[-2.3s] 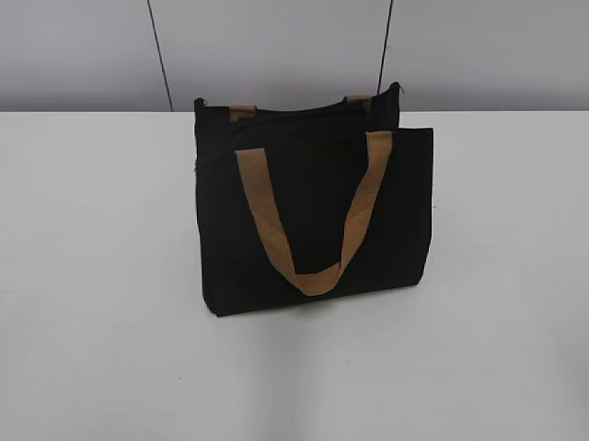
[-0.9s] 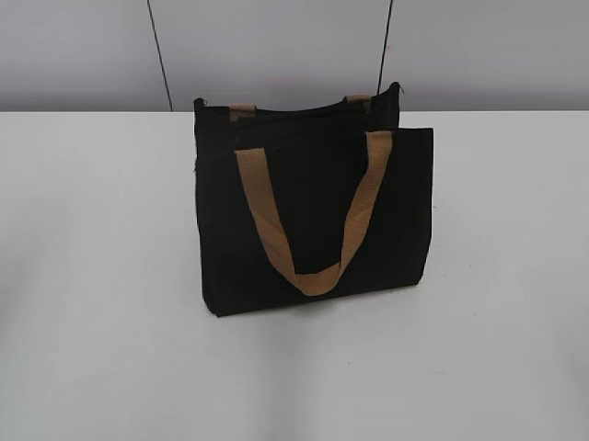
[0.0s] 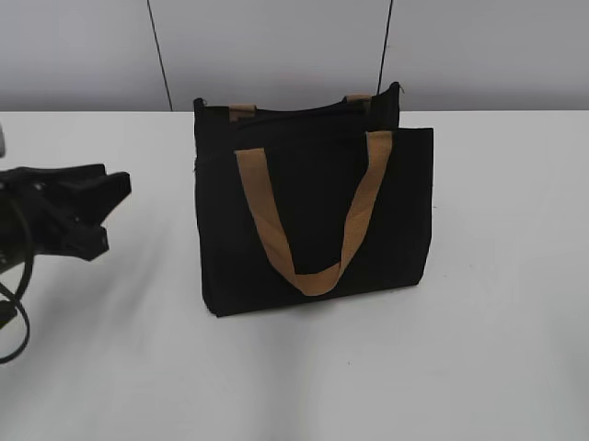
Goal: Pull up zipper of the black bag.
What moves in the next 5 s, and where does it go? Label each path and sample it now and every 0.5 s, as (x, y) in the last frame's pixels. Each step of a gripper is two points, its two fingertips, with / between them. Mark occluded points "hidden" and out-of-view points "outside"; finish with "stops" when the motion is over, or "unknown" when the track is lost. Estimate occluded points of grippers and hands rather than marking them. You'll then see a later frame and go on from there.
metal zipper pull with ring: hidden hidden hidden hidden hidden (186, 121) (214, 133) (219, 119) stops
robot's left gripper: (105, 175)/(126, 183) (170, 233)/(193, 249) (193, 215)/(215, 231) (213, 219)/(221, 226) (207, 197)/(208, 198) (167, 116)/(168, 117) (167, 97)/(168, 97) (162, 64)/(163, 64) stops
robot's right gripper: outside outside outside outside outside outside outside (574, 299)/outside (376, 180)/(393, 150) (242, 142)/(257, 115) (212, 152)/(226, 130)

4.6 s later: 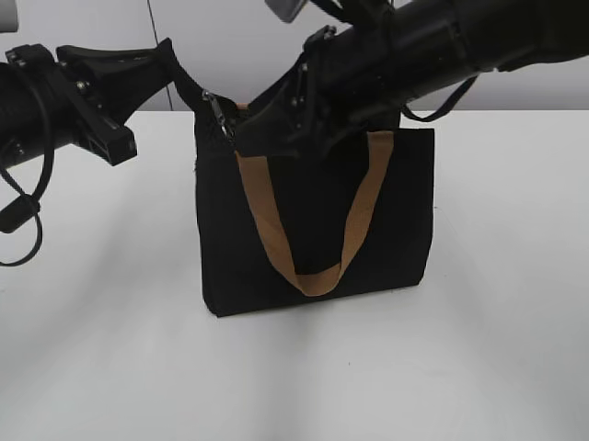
metal zipper pull with ring: (220, 118) (219, 117) (216, 119) (219, 125) (238, 125) (242, 133) (293, 117) (369, 109) (376, 116) (371, 120) (371, 120)
robot's left gripper: (164, 64)/(166, 64) (165, 64)/(166, 65) (166, 65)/(167, 66) (161, 87)/(162, 87) (137, 150)/(138, 151) (114, 179)/(115, 179) (114, 179)/(114, 180) (114, 179)/(115, 179) (101, 177)/(111, 180) (16, 204)/(58, 201) outside
robot's right gripper: (233, 142)/(248, 116) (212, 148)/(226, 128) (220, 135)/(222, 132) (224, 134)/(224, 134) (254, 133)/(254, 133) (259, 135)/(259, 135) (313, 112)/(313, 112) (402, 101)/(402, 101) (396, 100)/(404, 96) (396, 109)/(419, 99) (442, 156)/(470, 138)

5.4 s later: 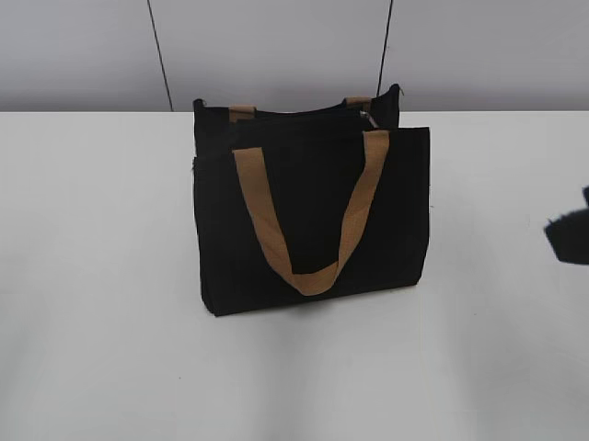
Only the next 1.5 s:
robot's right gripper: (569, 246)/outside outside stops

